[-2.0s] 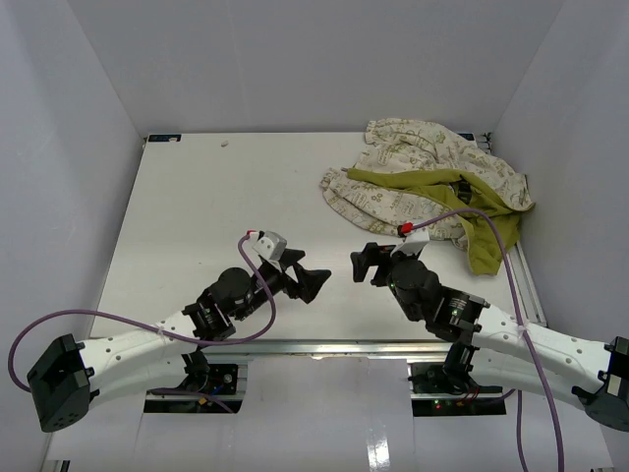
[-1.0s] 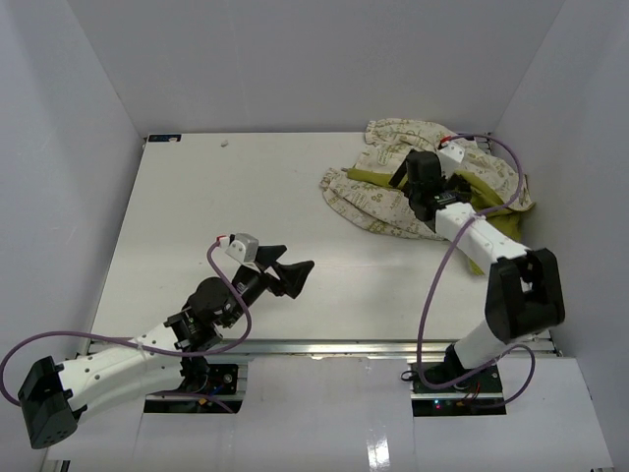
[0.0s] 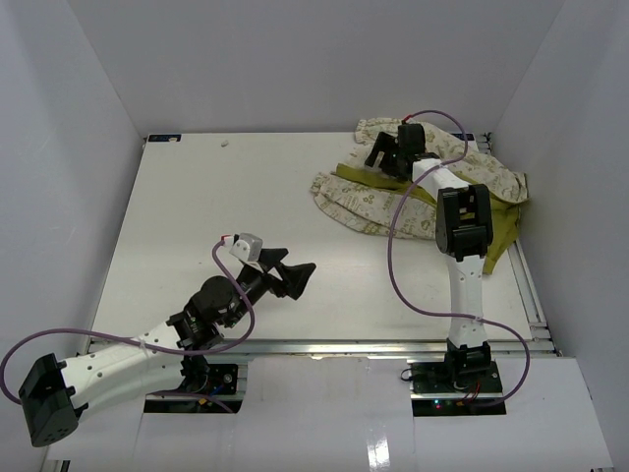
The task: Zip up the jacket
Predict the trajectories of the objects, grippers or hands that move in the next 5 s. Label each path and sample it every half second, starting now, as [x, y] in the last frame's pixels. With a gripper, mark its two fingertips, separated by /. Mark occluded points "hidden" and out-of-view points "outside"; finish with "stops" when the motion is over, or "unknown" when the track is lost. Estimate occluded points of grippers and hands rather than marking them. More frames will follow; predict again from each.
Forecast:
cream patterned jacket with olive lining: [424, 190] [405, 201] [383, 230] [383, 242] [383, 242] [380, 242] [372, 243] [339, 233] [315, 211] stops
robot's left gripper: [288, 250]/[314, 263] [279, 246]/[306, 258] [266, 244]/[293, 251] [267, 247]/[298, 252] [287, 247]/[318, 250] [277, 265]/[306, 265] [282, 258]/[282, 258] [262, 271]/[262, 271] [269, 271]/[269, 271] [281, 248]/[306, 243] [276, 241]/[306, 239]
robot's right gripper: [365, 164]/[387, 174] [312, 212]/[335, 209] [301, 284]/[322, 270] [312, 223]/[341, 213] [347, 264]/[376, 266] [355, 286]/[382, 287] [359, 291]/[388, 295] [322, 238]/[349, 234] [327, 226]/[352, 219] [349, 259]/[378, 257] [339, 261]/[369, 260]

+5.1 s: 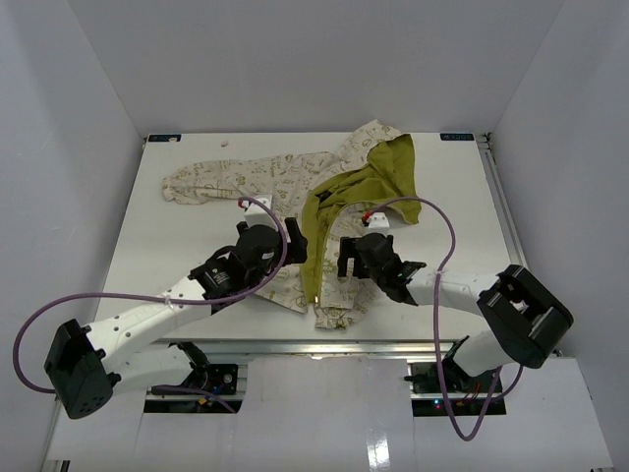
robot's left gripper: [273, 241]/[304, 240] [273, 260]/[300, 263] [263, 251]/[291, 253] [256, 254]/[285, 254] [254, 253]/[283, 253] [253, 253]/[283, 253] [255, 255]/[284, 255] stops
robot's right gripper: [339, 261]/[367, 260] [323, 268]/[348, 263] [321, 279]/[346, 273] [341, 275]/[354, 272] [324, 287]/[343, 281] [326, 293]/[338, 290] [332, 289]/[332, 289] [325, 289]/[337, 285] [329, 282]/[329, 281] [328, 268]/[335, 267] [342, 271]/[353, 267]

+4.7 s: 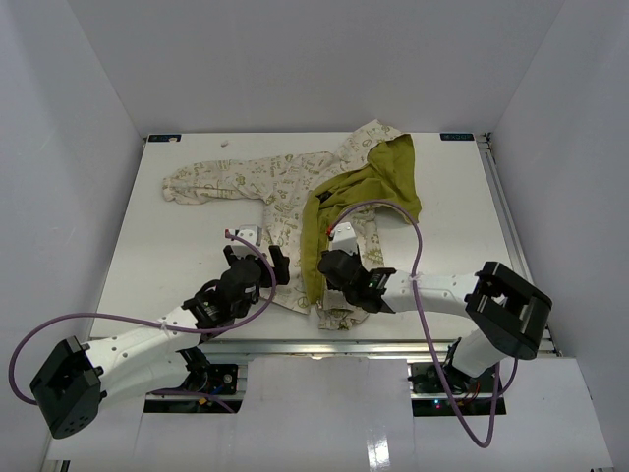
robot's left gripper: [258, 256]/[286, 257] [257, 256]/[286, 257] [258, 257]/[287, 258] [257, 256]/[286, 257] [265, 257]/[292, 259] [295, 262]/[318, 270] [303, 255]/[322, 270] [314, 253]/[324, 267] [326, 262]/[331, 276] [331, 269]/[331, 269] [325, 260]/[325, 260]
robot's right gripper: [332, 270]/[346, 267] [343, 271]/[346, 270] [333, 271]/[346, 265] [333, 282]/[339, 278] [338, 264]/[338, 264] [335, 263]/[335, 263] [335, 261]/[335, 261] [339, 261]/[339, 261] [336, 263]/[336, 263] [332, 270]/[332, 269] [328, 279]/[339, 261]

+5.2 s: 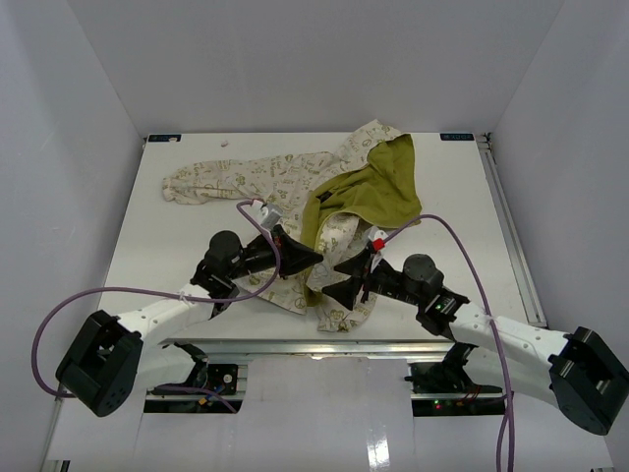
robot's left gripper: [322, 256]/[322, 256] [319, 246]/[319, 246] [317, 242]/[317, 242] [317, 245]/[317, 245] [319, 249]/[319, 249] [320, 250]/[320, 250] [322, 251]/[322, 251] [321, 251]/[321, 251] [321, 251]/[321, 251] [319, 249]/[322, 257] [302, 246]/[311, 254]
robot's right gripper: [322, 288]/[333, 268] [313, 287]/[325, 267] [317, 281]/[328, 263] [311, 287]/[322, 272] [308, 280]/[320, 265] [308, 272]/[316, 261] [306, 272]/[311, 265] [306, 275]/[310, 268] [307, 273]/[308, 273] [313, 276]/[313, 276] [329, 276]/[329, 276]

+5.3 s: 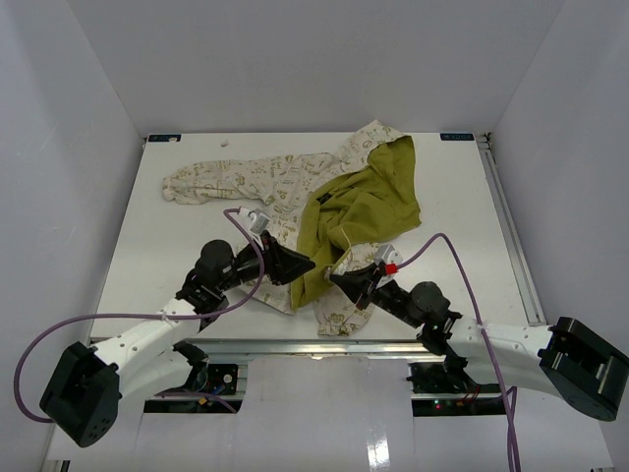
robot's left gripper: [310, 259]/[314, 263] [320, 273]/[322, 276] [325, 279]/[327, 281] [330, 279]/[330, 279] [329, 279]/[329, 279] [300, 271]/[308, 273] [288, 292]/[294, 293] [304, 308]/[313, 310] [303, 306]/[317, 309] [307, 305]/[318, 307] [302, 300]/[302, 300]
robot's right gripper: [330, 274]/[331, 274] [331, 273]/[331, 273] [331, 272]/[331, 272] [331, 273]/[331, 272] [332, 271]/[332, 271] [342, 268]/[342, 268] [349, 276]/[349, 276] stops

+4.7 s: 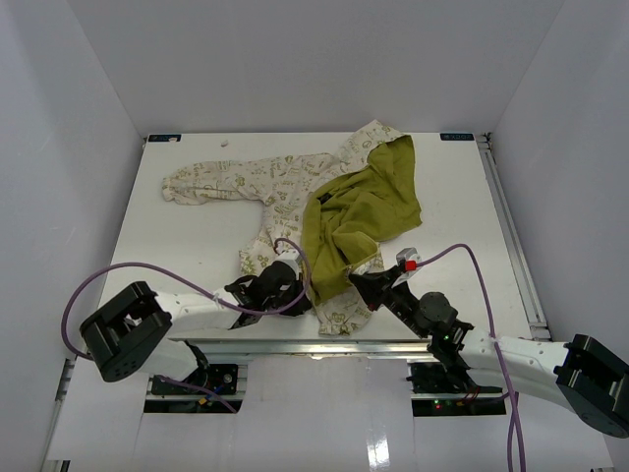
robot's left gripper: [309, 304]/[309, 304] [285, 295]/[285, 295] [265, 282]/[265, 282] [271, 288]/[271, 288] [279, 288]/[294, 289] [279, 304]/[293, 306] [275, 299]/[289, 300] [278, 301]/[290, 301] [280, 306]/[292, 307] [288, 304]/[289, 304] [287, 304]/[287, 304]

